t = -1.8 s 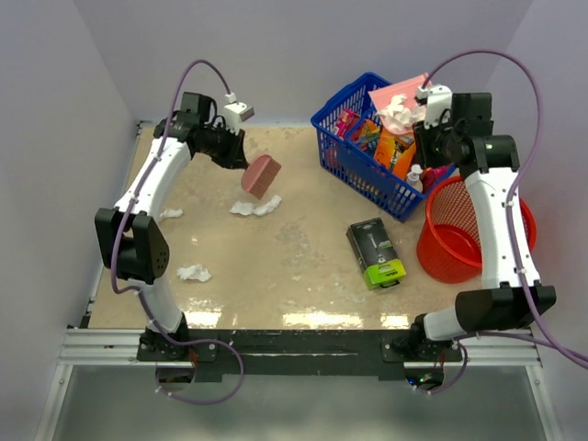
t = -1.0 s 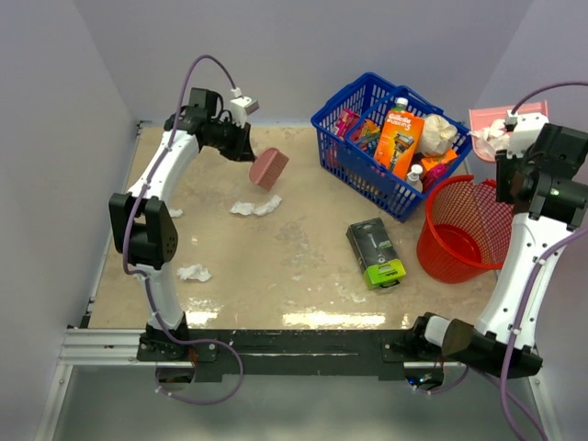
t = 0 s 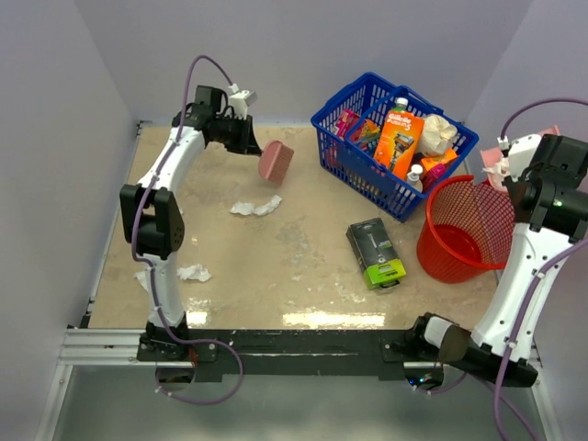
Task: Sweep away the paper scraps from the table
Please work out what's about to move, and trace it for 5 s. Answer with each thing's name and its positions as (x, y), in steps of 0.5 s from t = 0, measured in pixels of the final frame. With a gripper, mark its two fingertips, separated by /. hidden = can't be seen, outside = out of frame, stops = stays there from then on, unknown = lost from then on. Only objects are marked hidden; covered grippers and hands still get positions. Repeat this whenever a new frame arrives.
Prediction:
pink hand brush: (269, 160) (271, 162) (274, 161) (275, 158) (271, 149) (246, 148) (214, 192) (209, 210) (233, 200) (256, 191) (261, 197)
pink dustpan: (521, 164) (531, 180) (526, 200) (518, 199) (508, 133) (390, 107) (323, 185) (291, 228) (297, 234) (303, 239) (306, 242)
crumpled white paper wad: (499, 173) (502, 195) (472, 220) (443, 245) (439, 255) (439, 255) hidden hidden hidden hidden hidden
long white paper scrap: (255, 207) (255, 207) (255, 207) (255, 207) (255, 207) (255, 207) (255, 207) (257, 208) (259, 210) (263, 213) (277, 223)
robot's left gripper: (260, 152)/(261, 153) (258, 153)/(260, 154) (265, 153)/(267, 153) (265, 151)/(267, 151) (264, 141)/(266, 142) (238, 134)/(239, 135) (201, 184)/(202, 186) (187, 187)/(189, 188) (228, 171)/(230, 172) (251, 185)/(252, 186) (244, 175)/(245, 177)
robot's right gripper: (537, 218)/(551, 214) (569, 248)/(585, 241) (561, 249)/(570, 239) (562, 248)/(573, 238) (550, 181)/(564, 173) (417, 138)/(426, 130) (328, 199)/(332, 193) (332, 243)/(335, 235) (342, 252)/(346, 245) (341, 254)/(345, 247) (350, 261)/(353, 254)

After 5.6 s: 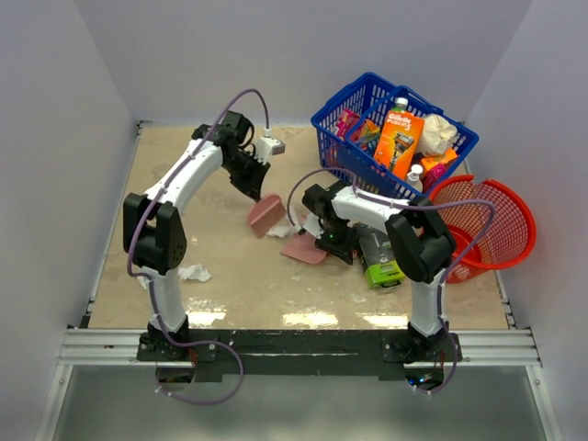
pink hand brush: (264, 210) (264, 201) (178, 194) (166, 201) (214, 212) (211, 200) (189, 191) (191, 193) (202, 197) (237, 198) (261, 194)
pink dustpan: (310, 246) (307, 245) (299, 238) (290, 241) (284, 245) (287, 248) (291, 247) (296, 181) (323, 107) (403, 86) (471, 109)
long white paper scrap: (286, 228) (305, 244) (297, 240) (288, 244) (281, 249) (285, 252) (290, 253) (295, 190) (321, 119) (394, 95) (456, 118)
small white paper scrap: hidden hidden (169, 214) (185, 214) (250, 241) (278, 254) (283, 254) (288, 189) (313, 116) (388, 92) (450, 114)
robot's left gripper: (258, 198)/(260, 199) (261, 187)/(263, 188) (181, 174)/(183, 175) (155, 199)/(157, 200) (221, 208)/(222, 208) (201, 185)/(203, 185) (176, 173)/(178, 174) (184, 185)/(186, 185) (194, 186)/(196, 187) (228, 187)/(230, 187) (253, 182)/(254, 183)
robot's right gripper: (350, 263)/(354, 256) (352, 264)/(355, 257) (344, 256)/(347, 249) (333, 257)/(335, 250) (324, 260)/(326, 252) (336, 267)/(338, 259) (338, 265)/(340, 257) (325, 224)/(329, 216) (351, 156)/(358, 149) (414, 141)/(424, 137) (478, 167)/(490, 164)

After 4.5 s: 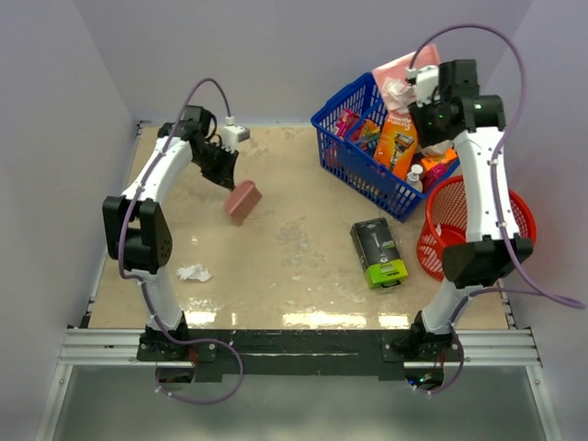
pink hand brush: (240, 198) (263, 194) (264, 195) (266, 191) (265, 188) (262, 178) (236, 158) (204, 204) (195, 247) (201, 213) hidden
pink dustpan: (409, 85) (475, 111) (506, 150) (514, 184) (502, 212) (479, 158) (374, 133) (325, 129) (326, 133) (330, 137) (320, 145)
long white paper scrap: (399, 94) (460, 120) (483, 162) (475, 202) (453, 246) (446, 261) (446, 261) (446, 261) (446, 261) (446, 261) hidden
small white paper scrap: (393, 90) (454, 116) (480, 158) (473, 201) (451, 230) (444, 243) (444, 246) (444, 246) (444, 246) (444, 246) hidden
crumpled white paper scrap: (194, 273) (194, 273) (194, 273) (194, 273) (194, 273) (194, 273) (194, 273) (194, 273) (194, 273) (203, 230) (204, 217)
robot's left gripper: (232, 187)/(233, 187) (254, 182)/(255, 183) (255, 182)/(256, 183) (257, 178)/(258, 179) (256, 178)/(258, 178) (255, 172)/(256, 173) (230, 136)/(232, 137) (197, 204)/(198, 207) (191, 248)/(191, 250) (200, 206)/(201, 208) (157, 215)/(159, 217)
robot's right gripper: (420, 141)/(430, 137) (480, 170)/(493, 167) (523, 212)/(537, 208) (556, 236)/(567, 227) (555, 253)/(561, 242) (545, 217)/(553, 206) (399, 165)/(405, 157) (344, 178)/(348, 171) (344, 175)/(349, 168) (352, 186)/(358, 179) (347, 188)/(353, 182)

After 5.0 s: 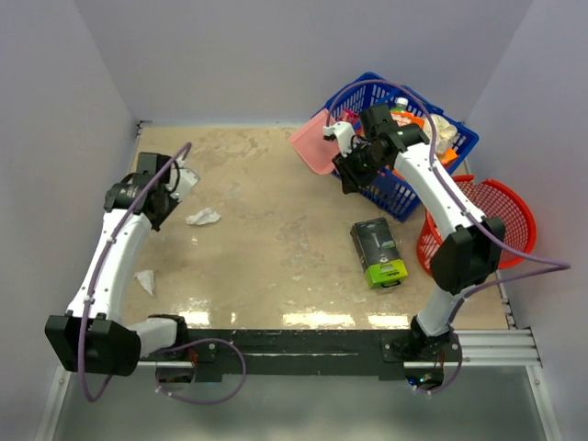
pink hand brush: hidden (145, 265) (197, 229) (194, 209) (190, 201) (202, 213) (208, 220) (199, 223) (198, 244) (230, 228) (204, 211)
pink dustpan: (319, 145) (295, 161) (296, 173) (296, 193) (286, 247) (292, 251) (293, 252) (293, 252) (293, 252) (294, 251) (293, 247)
triangular white paper scrap: (145, 280) (151, 285) (219, 252) (218, 253) (218, 253) (218, 253) (218, 253) (218, 253) (219, 254) (243, 236) (247, 228)
robot's left gripper: (144, 219)/(146, 220) (145, 252)/(148, 253) (188, 218)/(189, 218) (179, 193)/(181, 194) (182, 191)/(184, 192) (194, 206)/(195, 207) (200, 210)/(201, 211) (189, 214)/(191, 215) (189, 235)/(190, 237) (219, 218)/(220, 220) (220, 190)/(221, 192)
robot's right gripper: (344, 191)/(350, 185) (326, 202)/(331, 195) (333, 210)/(337, 203) (334, 224)/(337, 217) (332, 266)/(334, 259) (327, 276)/(335, 252) (332, 278)/(338, 254) (326, 272)/(330, 257) (327, 268)/(330, 261) (330, 267)/(332, 260) (332, 266)/(335, 258)

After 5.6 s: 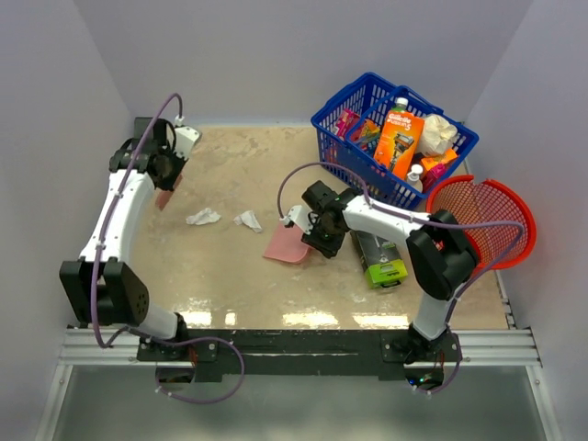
pink hand brush: (168, 190) (185, 203) (226, 197) (239, 192) (214, 219) (221, 242) (251, 233) (222, 208) (211, 193) (218, 194) (230, 194)
pink dustpan: (292, 242) (291, 238) (286, 236) (284, 241) (290, 260) (283, 271) (279, 271) (278, 264) (291, 226) (322, 166) (372, 125)
crumpled white paper scrap: (204, 217) (206, 217) (244, 223) (267, 249) (270, 266) (262, 276) (267, 276) (263, 266) (276, 227) (308, 167) (356, 123)
triangular white paper scrap: (248, 220) (249, 221) (267, 224) (287, 242) (294, 260) (288, 272) (284, 272) (285, 266) (298, 232) (330, 176) (378, 136)
robot's left gripper: (166, 181)/(168, 183) (181, 195)/(183, 196) (224, 193)/(225, 193) (228, 182)/(229, 183) (198, 201)/(199, 202) (210, 232)/(211, 233) (240, 220)/(241, 220) (212, 202)/(214, 202) (188, 188)/(190, 189) (199, 196)/(201, 196) (220, 187)/(221, 188)
robot's right gripper: (328, 256)/(330, 249) (326, 251)/(329, 243) (320, 250)/(322, 242) (319, 252)/(321, 244) (334, 264)/(335, 255) (324, 273)/(323, 265) (321, 276)/(321, 268) (319, 273)/(320, 265) (315, 252)/(317, 243) (327, 206)/(332, 198) (398, 163)/(408, 158)

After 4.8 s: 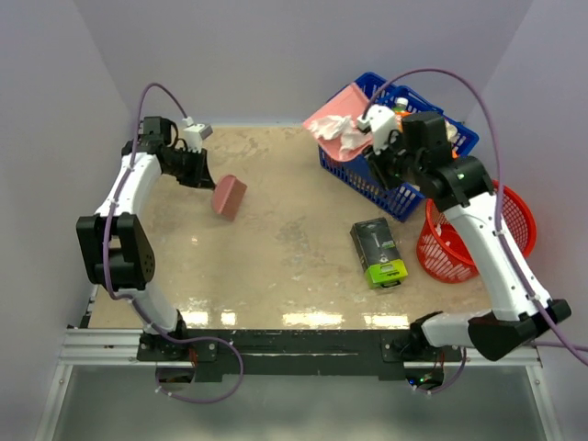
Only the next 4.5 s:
pink hand brush: (223, 194) (244, 193) (255, 188) (257, 188) (258, 184) (256, 173) (248, 192) (232, 216) (225, 221) (228, 226)
pink dustpan: (344, 126) (429, 124) (497, 153) (508, 193) (513, 200) (501, 132) (344, 133) (282, 190) (288, 209) (293, 222)
crumpled white paper scrap: (330, 127) (411, 115) (471, 151) (473, 201) (454, 235) (453, 236) hidden (453, 236) stops
triangular white paper scrap: (352, 138) (432, 131) (483, 164) (483, 203) (458, 238) (458, 239) hidden (458, 239) stops
robot's left gripper: (213, 186)/(215, 186) (232, 184)/(234, 185) (245, 180)/(246, 181) (246, 181)/(248, 182) (247, 176)/(248, 176) (245, 165)/(246, 165) (240, 184)/(242, 184) (220, 205)/(222, 205) (211, 208)/(213, 208) (194, 206)/(214, 210)
robot's right gripper: (372, 173)/(380, 166) (442, 166)/(454, 162) (517, 206)/(531, 203) (550, 236)/(559, 226) (560, 234)/(567, 223) (540, 169)/(550, 160) (363, 149)/(369, 140) (319, 211)/(322, 203) (323, 227)/(327, 220) (321, 241)/(330, 224)

